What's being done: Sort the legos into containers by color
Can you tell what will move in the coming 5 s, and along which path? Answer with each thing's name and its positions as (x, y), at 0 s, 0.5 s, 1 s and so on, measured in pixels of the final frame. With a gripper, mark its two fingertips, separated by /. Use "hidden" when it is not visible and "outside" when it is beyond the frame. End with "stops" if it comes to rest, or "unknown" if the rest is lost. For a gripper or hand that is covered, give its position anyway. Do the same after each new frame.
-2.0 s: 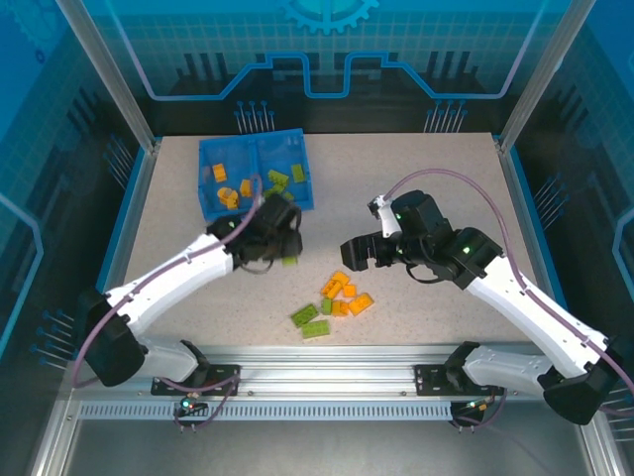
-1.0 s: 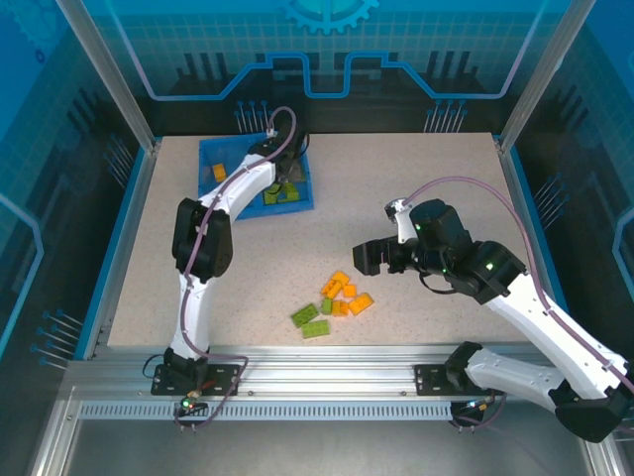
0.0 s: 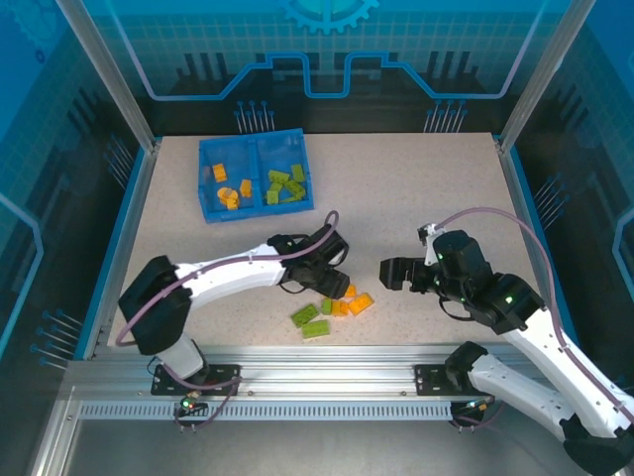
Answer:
orange sloped lego brick: (340, 308) (357, 340) (369, 352) (369, 352) (369, 352) (369, 352) hidden hidden hidden hidden hidden
robot's left gripper: (321, 278)/(340, 288) (318, 290)/(332, 297) (316, 277)/(327, 281) (244, 194)/(256, 191) (224, 187)/(238, 179) (219, 175)/(237, 164) (293, 247)/(308, 280) (299, 289)/(292, 333) (299, 290)/(292, 334) (271, 242)/(292, 281) (206, 219)/(245, 217)
robot's right gripper: (384, 266)/(418, 265) (375, 285)/(408, 283) (373, 288)/(406, 287) (372, 286)/(404, 285) (375, 287)/(407, 285) (378, 304)/(408, 312) (360, 351)/(392, 346) (357, 356)/(380, 348) (361, 355)/(371, 351) (330, 283)/(341, 281) (259, 206)/(269, 203)

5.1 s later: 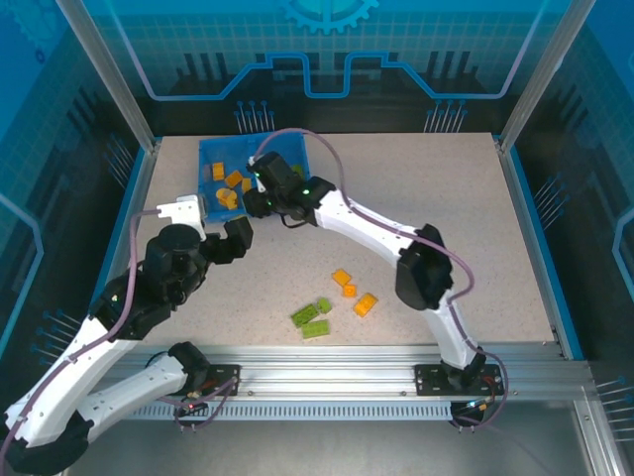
orange lego brick: (341, 277) (341, 277) (341, 277) (341, 277) (341, 277) (341, 277) hidden hidden hidden hidden (236, 191)
robot's left gripper: (204, 223)/(242, 218) (202, 231)/(238, 223) (204, 235)/(240, 228) (249, 252)/(284, 253) (316, 271)/(350, 277) (328, 282)/(352, 270) (332, 286)/(345, 278) (313, 270)/(323, 265) (232, 190)/(241, 183) (221, 182)/(232, 172) (222, 173)/(236, 162)
robot's right gripper: (250, 201)/(259, 198) (238, 190)/(248, 184) (229, 184)/(246, 176) (291, 185)/(316, 174) (388, 268)/(423, 265) (393, 281)/(428, 279) (395, 287)/(430, 285) (388, 290)/(421, 289) (387, 286)/(420, 287) stops

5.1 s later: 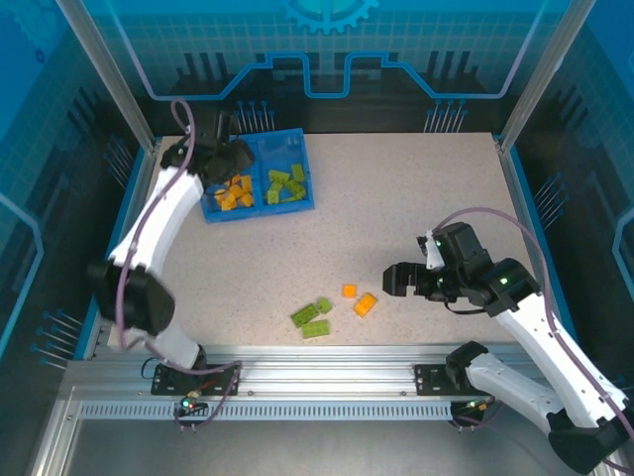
long orange lego brick: (365, 304) (365, 304) (371, 300) (380, 295) hidden hidden hidden (240, 203) stops
robot's left gripper: (229, 169)/(245, 158) (292, 241)/(308, 266) (307, 295)/(300, 338) (305, 303)/(296, 346) (267, 239)/(293, 276) (181, 231)/(225, 236) (178, 237)/(223, 243) (187, 245)/(230, 249) (249, 249)/(288, 255) (316, 277)/(349, 280) (334, 293)/(356, 293)
robot's right gripper: (387, 282)/(420, 286) (365, 297)/(398, 306) (355, 298)/(381, 305) (373, 295)/(385, 299) (338, 238)/(348, 237) (240, 191)/(249, 188) (229, 189)/(238, 182) (227, 186)/(245, 173) (327, 211)/(359, 195) (401, 281)/(436, 279) (408, 291)/(444, 294)

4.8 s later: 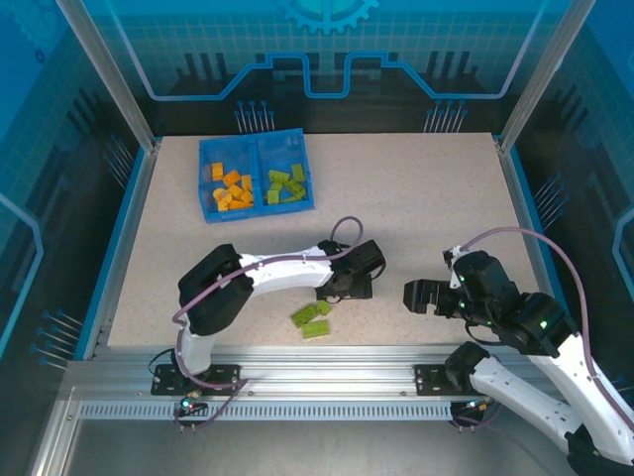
robot's left gripper: (330, 293)/(360, 291) (337, 294)/(348, 294) (306, 233)/(316, 231) (226, 160)/(234, 155) (232, 159)/(246, 149) (248, 157)/(265, 154) (266, 267)/(274, 311) (268, 286)/(269, 332) (269, 286)/(271, 332) (257, 267)/(271, 310) (223, 252)/(258, 262)
robot's right gripper: (408, 290)/(445, 293) (404, 294)/(440, 297) (390, 290)/(423, 292) (384, 285)/(418, 288) (388, 284)/(421, 288) (358, 292)/(391, 288) (322, 313)/(343, 300) (316, 315)/(329, 306) (321, 302)/(327, 297) (293, 213)/(300, 209) (270, 172)/(277, 169)

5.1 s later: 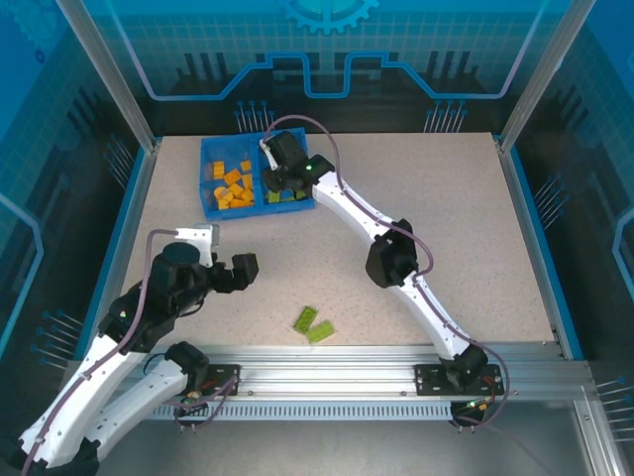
long green lego brick: (305, 319) (305, 319) (305, 319) (305, 320) (303, 304) (298, 236) (292, 171) hidden (288, 166) stops
robot's left gripper: (217, 255)/(253, 257) (221, 273)/(254, 259) (269, 292)/(302, 293) (290, 310)/(320, 317) (299, 313)/(309, 315) (278, 214)/(290, 214) (273, 154)/(282, 153) (273, 144)/(291, 143) (297, 184)/(315, 188) (312, 294)/(333, 311) (308, 322)/(330, 341)
robot's right gripper: (268, 177)/(276, 174) (267, 181)/(279, 176) (323, 201)/(342, 188) (366, 301)/(394, 287) (365, 304)/(393, 293) (362, 295)/(391, 285) (365, 289)/(394, 281) (369, 290)/(398, 283) (363, 282)/(392, 276) (369, 281)/(398, 277) (373, 284)/(402, 279)

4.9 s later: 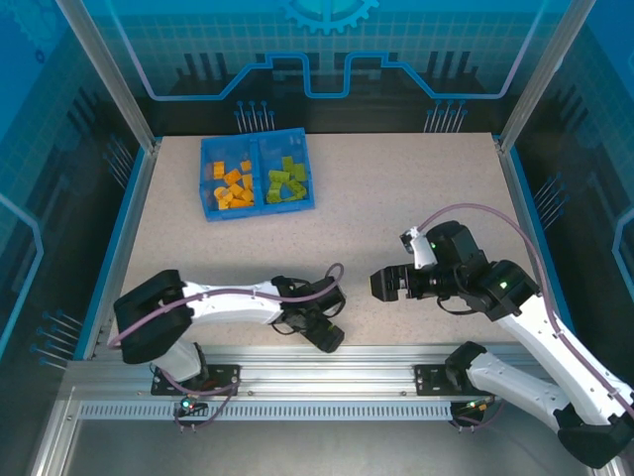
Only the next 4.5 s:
long green lego brick: hidden hidden (311, 231) hidden hidden hidden hidden hidden hidden (273, 164)
robot's left gripper: (308, 321)/(332, 341) (311, 323)/(320, 331) (314, 268)/(325, 272) (275, 164)/(286, 163) (269, 152)/(279, 151) (265, 154)/(282, 152) (263, 153)/(282, 149) (211, 225)/(250, 223) (194, 242)/(230, 241) (206, 230)/(239, 229)
robot's right gripper: (372, 283)/(402, 279) (373, 284)/(402, 280) (374, 283)/(403, 280) (373, 281)/(402, 277) (375, 268)/(404, 263) (367, 240)/(398, 232) (385, 232)/(421, 229) (424, 233)/(461, 237) (413, 226)/(446, 224) (412, 223)/(446, 219)

